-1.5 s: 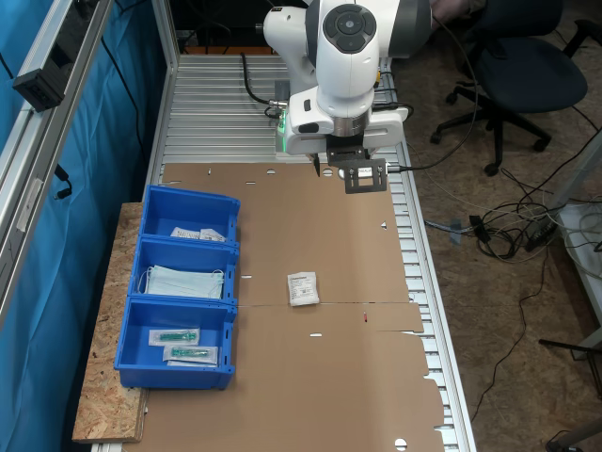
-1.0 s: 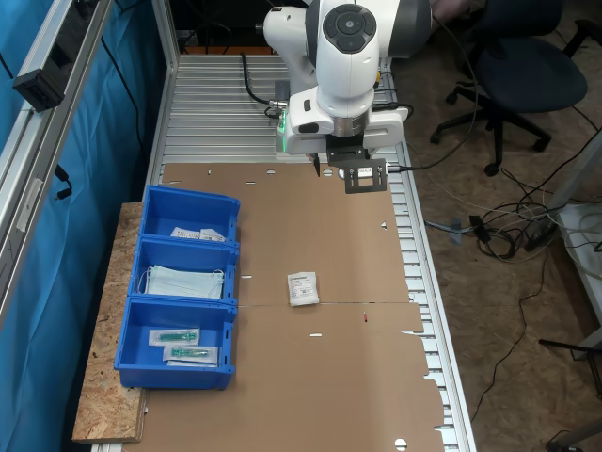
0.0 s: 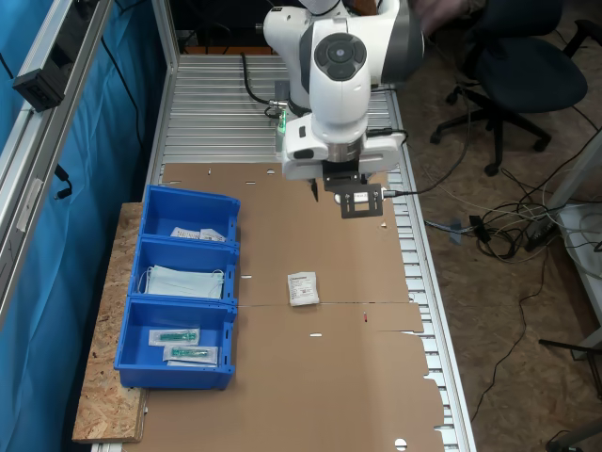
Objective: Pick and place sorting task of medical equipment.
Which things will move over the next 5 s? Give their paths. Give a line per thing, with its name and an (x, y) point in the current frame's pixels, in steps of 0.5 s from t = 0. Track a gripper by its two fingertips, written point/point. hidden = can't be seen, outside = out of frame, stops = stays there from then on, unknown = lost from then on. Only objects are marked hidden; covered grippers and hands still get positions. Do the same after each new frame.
gripper: (316, 200)/(358, 197) (301, 249)/(339, 248) (290, 266)/(325, 266) (290, 271)/(324, 273) (291, 286)/(324, 287) (292, 288)/(323, 290) (287, 290)/(319, 292) stops

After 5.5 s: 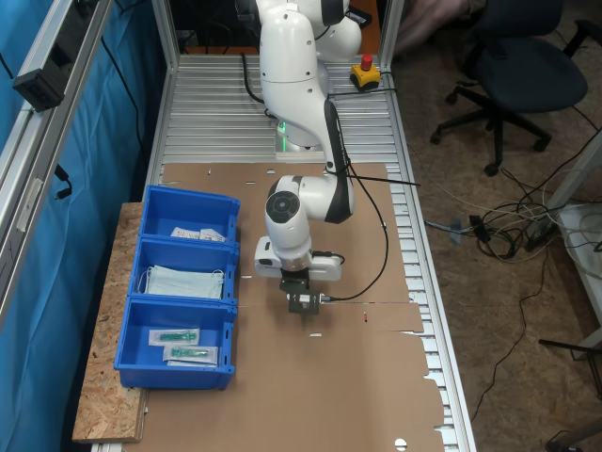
white gauze packet: hidden hidden (295, 275) (271, 232) (212, 209) (192, 198) (192, 197) (192, 197) (189, 196) (223, 231) (223, 231)
gripper: (299, 292)/(307, 292) (301, 292)/(306, 292) (295, 284)/(301, 284) (270, 245)/(276, 245) (215, 207)/(220, 209) (198, 192)/(202, 194) (198, 191)/(203, 193) (197, 192)/(201, 195) (193, 192)/(198, 196) (184, 188)/(205, 201) (189, 193)/(217, 208)

